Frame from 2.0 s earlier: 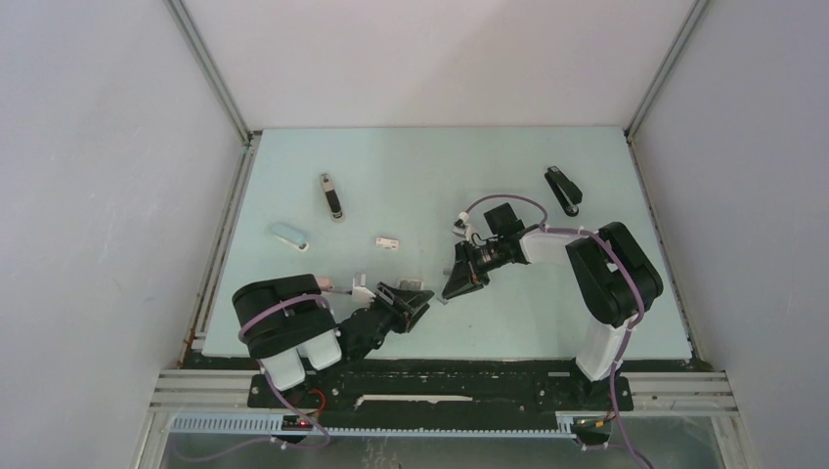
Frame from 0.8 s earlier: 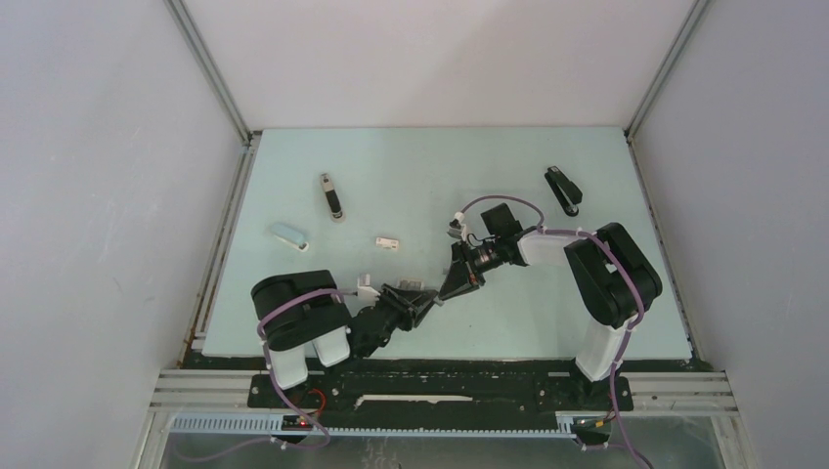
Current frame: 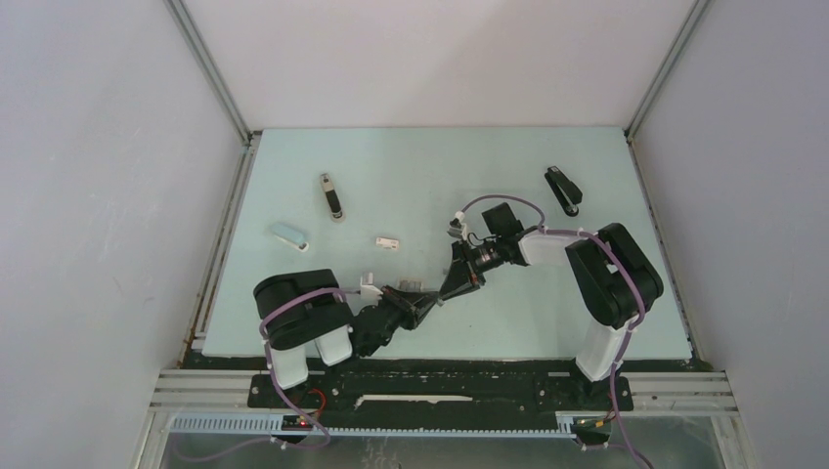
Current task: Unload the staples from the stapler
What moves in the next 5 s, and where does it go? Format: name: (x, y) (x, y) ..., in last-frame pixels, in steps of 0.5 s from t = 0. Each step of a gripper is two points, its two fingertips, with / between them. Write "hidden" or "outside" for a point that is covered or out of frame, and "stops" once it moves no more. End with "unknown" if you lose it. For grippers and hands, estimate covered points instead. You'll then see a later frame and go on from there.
small grey staple strip: (439, 302) (437, 310) (444, 315) (440, 326) (436, 328) (435, 323) (435, 323) (435, 323) (435, 323) (435, 323) hidden
robot's left gripper: (439, 293)/(439, 293) (436, 298)/(436, 298) (446, 311)/(446, 311) (441, 323)/(441, 323) (437, 320)/(438, 320) (437, 316)/(439, 316) (433, 314)/(438, 313) (408, 316)/(421, 315) (389, 299)/(423, 302) (383, 301)/(415, 300) (415, 298)/(449, 301)
robot's right gripper: (439, 294)/(442, 296) (451, 283)/(452, 284) (460, 275)/(460, 276) (463, 272)/(463, 272) (463, 272)/(463, 272) (463, 272)/(463, 272) (463, 272)/(463, 272) (463, 272)/(463, 272) (467, 265)/(469, 263) (485, 254)/(489, 248) (489, 253)/(494, 248)

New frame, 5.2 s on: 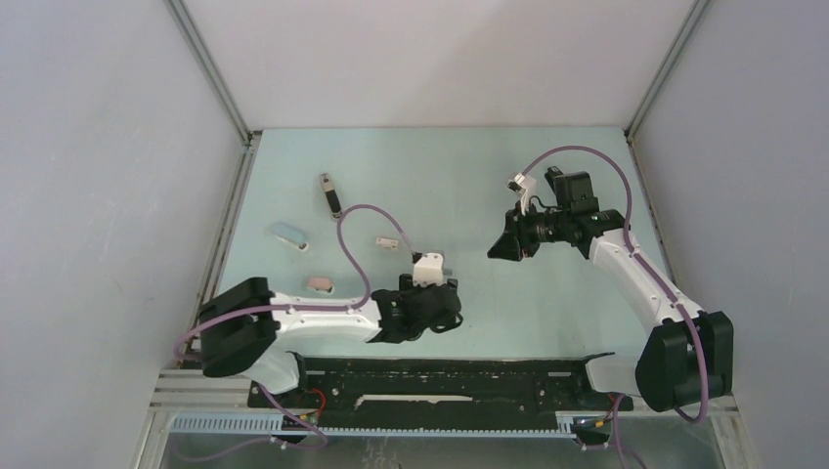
robot's left gripper: (423, 303)/(452, 307) (430, 316)/(444, 319) (433, 317)/(442, 319) (435, 318)/(439, 319) (430, 310)/(433, 311) (413, 282)/(416, 282) (407, 279)/(409, 279) stops

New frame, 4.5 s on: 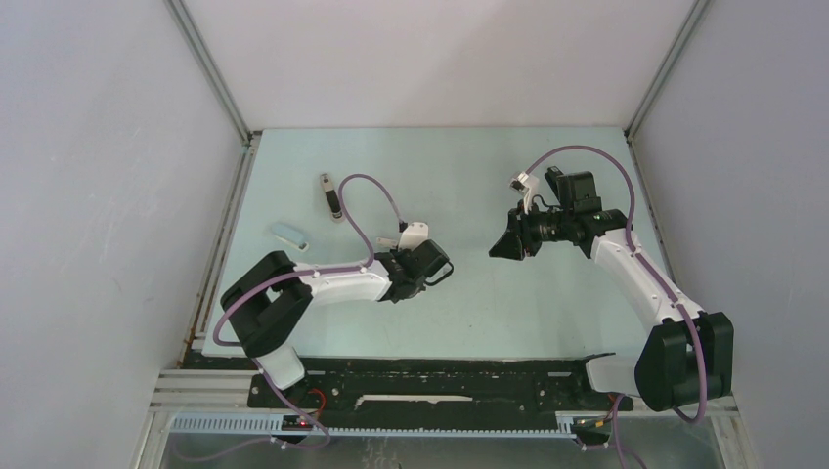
robot's left gripper: (405, 276)/(409, 276) (403, 275)/(410, 275) (403, 275)/(409, 276) (404, 278)/(409, 278) (406, 278)/(408, 279) (406, 279)/(406, 279) (405, 280)/(405, 280) (404, 280)/(404, 280) (403, 280)/(403, 280) (405, 269)/(407, 269) (366, 276)/(398, 279)
robot's right gripper: (490, 252)/(495, 247) (490, 252)/(495, 247) (490, 252)/(495, 247) (490, 252)/(495, 247) (490, 252)/(495, 247) (490, 252)/(495, 247) (490, 252)/(495, 247) (490, 252)/(495, 247) (490, 252)/(495, 247) (490, 255)/(494, 249) (472, 276)/(477, 261)

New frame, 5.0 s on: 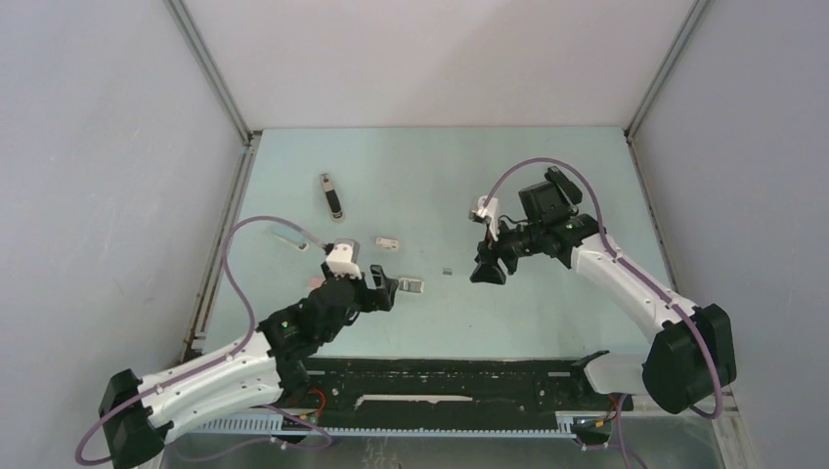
robot's left gripper: (364, 277)/(396, 280) (355, 288)/(386, 290) (355, 291)/(386, 291) (355, 290)/(386, 291) (355, 290)/(385, 290) (355, 291)/(385, 291) (355, 292)/(385, 291) (355, 289)/(384, 285) (369, 274)/(378, 271) (391, 267)/(394, 267) (399, 269)/(401, 268)
robot's right gripper: (471, 279)/(476, 261) (457, 271)/(460, 248) (455, 266)/(462, 245) (452, 268)/(458, 248) (443, 281)/(448, 263) (444, 279)/(448, 265) (446, 274)/(447, 270) (446, 275)/(446, 273) (432, 276)/(433, 275) (427, 284)/(428, 282) (423, 285)/(424, 283)

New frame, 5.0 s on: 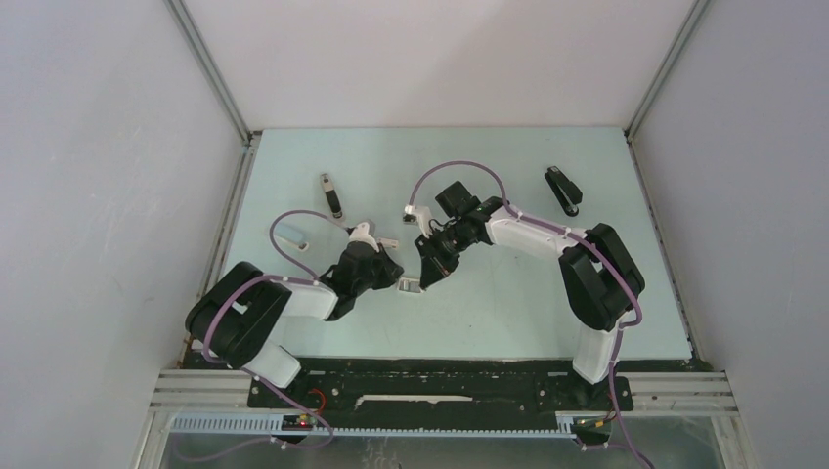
robot's left gripper: (399, 269)/(401, 268) (400, 277)/(402, 276) (392, 278)/(394, 277) (369, 273)/(372, 271) (362, 282)/(366, 281) (362, 283)/(366, 282) (360, 284)/(370, 281) (369, 289)/(391, 289) (371, 287)/(399, 292) (390, 259)/(419, 267) (397, 270)/(425, 283)
robot's right gripper: (423, 284)/(424, 283) (422, 283)/(423, 282) (411, 284)/(412, 282) (411, 279)/(413, 278) (414, 281)/(416, 279) (413, 284)/(418, 278) (410, 279)/(414, 273) (436, 260)/(439, 254) (478, 242)/(480, 233) stops

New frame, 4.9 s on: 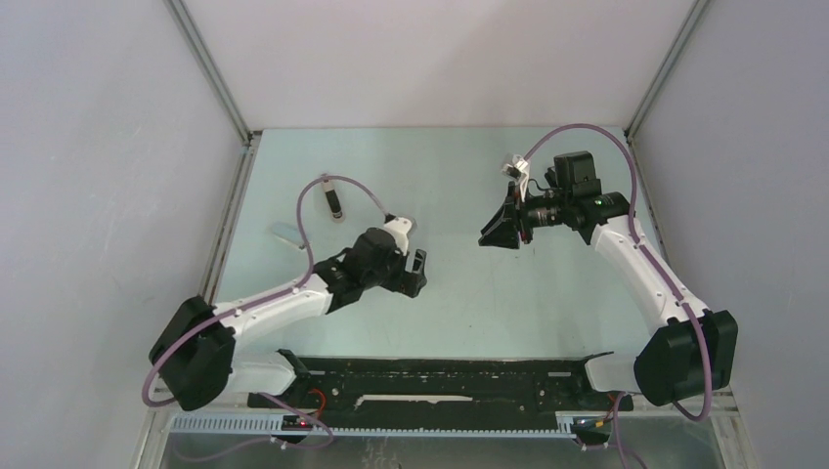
robot's left gripper: (396, 268)/(425, 281) (403, 276)/(423, 288) (405, 281)/(418, 290) (415, 283)/(423, 289) (432, 291)/(443, 305) (413, 264)/(436, 281) (362, 246)/(387, 242) (371, 236)/(385, 231) (375, 241)/(383, 238) (383, 238)/(384, 237) (390, 242)/(390, 242)

